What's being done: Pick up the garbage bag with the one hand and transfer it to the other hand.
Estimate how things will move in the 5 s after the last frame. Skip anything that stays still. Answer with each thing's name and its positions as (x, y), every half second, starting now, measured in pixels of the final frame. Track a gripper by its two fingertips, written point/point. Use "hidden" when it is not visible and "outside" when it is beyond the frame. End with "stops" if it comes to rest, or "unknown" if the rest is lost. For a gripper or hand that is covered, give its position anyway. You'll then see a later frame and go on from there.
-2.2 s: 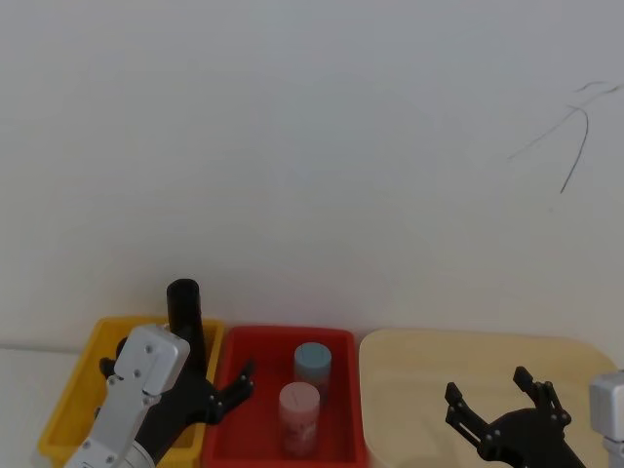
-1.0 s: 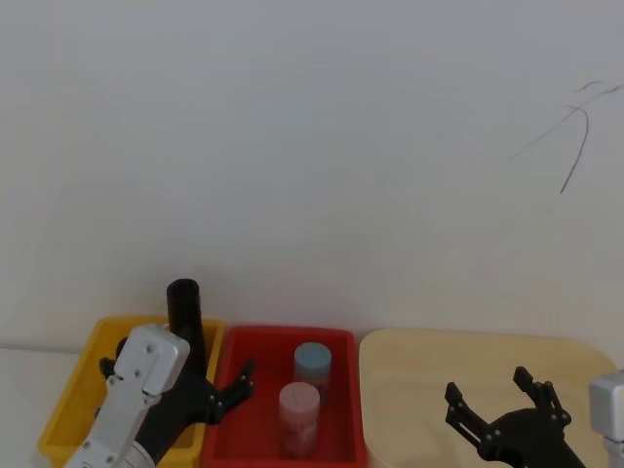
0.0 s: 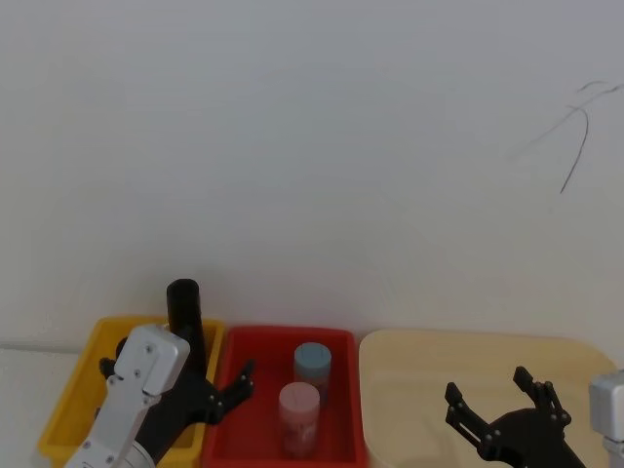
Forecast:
black garbage bag roll: (137, 398) (137, 398) (137, 398) (137, 398) (137, 398) (137, 398) (137, 398) (135, 398) (126, 398) (119, 397) (121, 385)
robot's left gripper: (190, 330)/(250, 364) (169, 336)/(229, 372) (112, 356)/(173, 391) (78, 362)/(139, 394) (83, 352)/(142, 380) (95, 356)/(153, 382) (122, 354)/(178, 380) (108, 347)/(166, 369) (102, 346)/(145, 361) (105, 348)/(134, 358) (111, 341)/(135, 349)

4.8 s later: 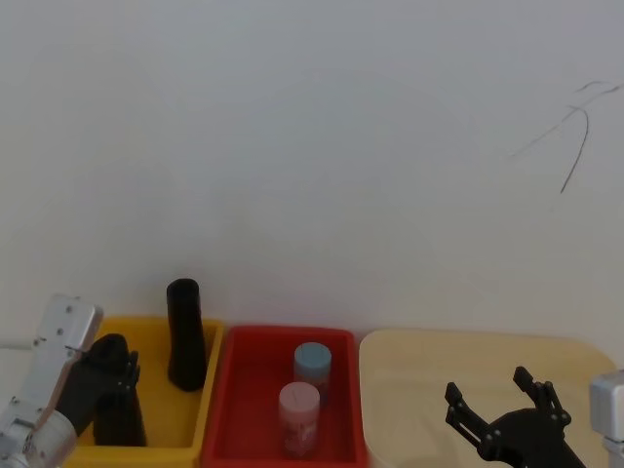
black garbage bag roll: (116, 397) (130, 367) (162, 300) (219, 265) (279, 239) (326, 267) (351, 281) (358, 285) stops
robot's left gripper: (106, 348)/(133, 356) (122, 316)/(146, 324) (148, 246)/(172, 253) (192, 184)/(216, 191) (265, 181)/(288, 191) (322, 208)/(344, 221) (349, 223)/(372, 236) (357, 227)/(379, 241) stops
robot's right gripper: (449, 386)/(514, 369) (449, 386)/(514, 369) (449, 386)/(514, 369) (449, 386)/(514, 369) (449, 386)/(514, 369) (449, 386)/(514, 369) (449, 386)/(514, 369) (429, 386)/(491, 364) (394, 383)/(448, 352) (370, 371)/(419, 334) (362, 363)/(408, 325)

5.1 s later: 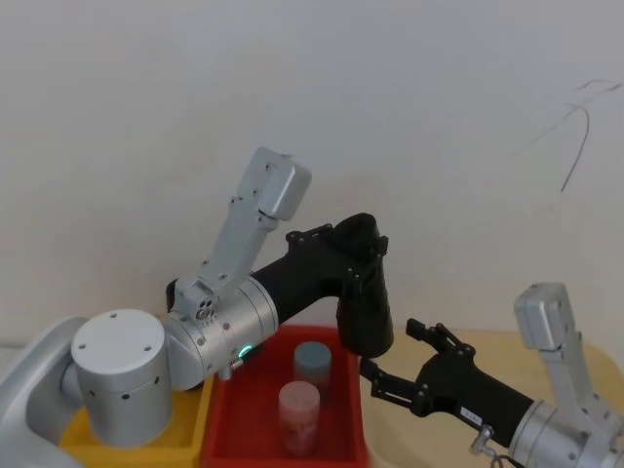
robot's right gripper: (360, 362)/(406, 324) (349, 356)/(394, 317) (348, 354)/(392, 315) (357, 346)/(402, 309) (355, 346)/(400, 309) (360, 338)/(405, 303) (357, 332)/(403, 298) (346, 325)/(391, 290) (329, 319)/(375, 282) (322, 317)/(367, 281) (326, 310)/(357, 286)

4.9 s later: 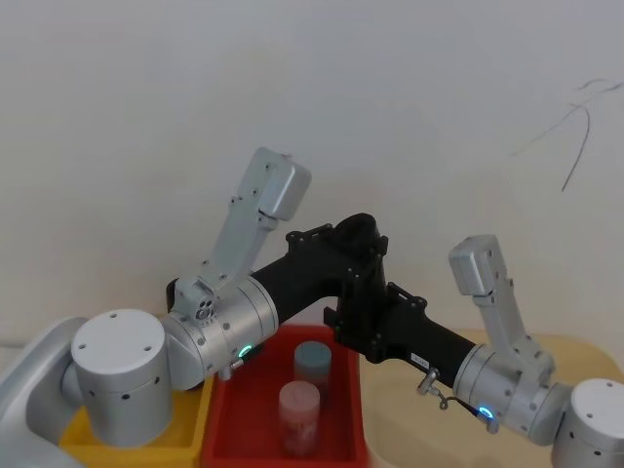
black garbage bag roll: (361, 284) (361, 284) (364, 283) (382, 282) (417, 286) (451, 289) (467, 331) (463, 366) (441, 413) stops
robot's left gripper: (360, 229)/(383, 243) (360, 229)/(382, 243) (353, 223)/(392, 248) (344, 219)/(401, 256) (340, 222)/(395, 260) (301, 210)/(358, 246) (241, 209)/(300, 240) (170, 240)/(230, 266) (133, 262)/(194, 286) (122, 269)/(184, 293) (119, 271)/(181, 295)
robot's right gripper: (324, 312)/(360, 284) (328, 308)/(354, 288) (331, 307)/(357, 288) (352, 303)/(379, 286) (388, 294)/(418, 281) (427, 310)/(458, 299) (446, 354)/(477, 342) (447, 378)/(482, 364) (440, 390)/(493, 368) (440, 391)/(493, 369) (413, 388)/(462, 361)

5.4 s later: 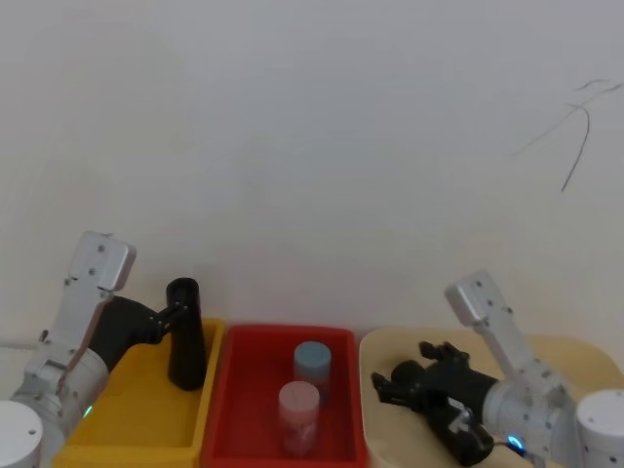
pink-lidded jar: (299, 418) (299, 418) (299, 418) (299, 418) (299, 418) (299, 418) (299, 418) (299, 418) (299, 416) (301, 410) (318, 369)
robot's right gripper: (373, 377)/(418, 346) (325, 379)/(364, 340) (302, 408)/(338, 364) (296, 421)/(331, 377) (289, 422)/(322, 378) (281, 423)/(314, 378) (278, 426)/(310, 382) (277, 427)/(305, 386) (279, 422)/(300, 392) (281, 413)/(303, 384) (298, 367)/(323, 342)

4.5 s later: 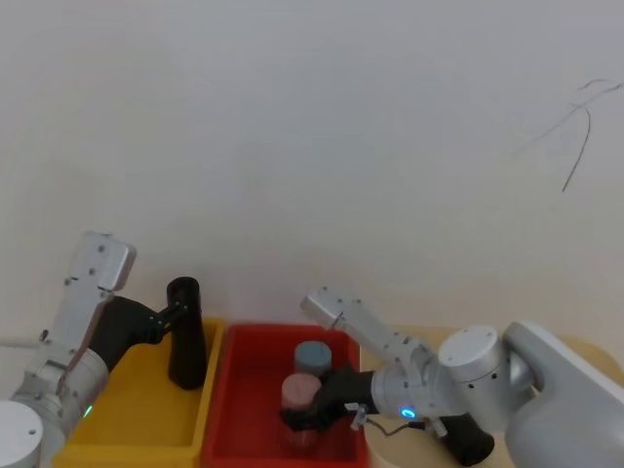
pink-lidded jar: (301, 410) (318, 369) (371, 322) (433, 295) (492, 316) (512, 368) (505, 404) (505, 409) stops
robot's right gripper: (281, 413)/(303, 384) (298, 367)/(323, 342) (343, 314)/(372, 294) (411, 285)/(444, 267) (473, 312)/(510, 298) (491, 359)/(528, 348) (488, 380)/(538, 366) (486, 378)/(539, 364) (477, 351)/(533, 336) (447, 333)/(505, 314) (431, 330)/(489, 311)

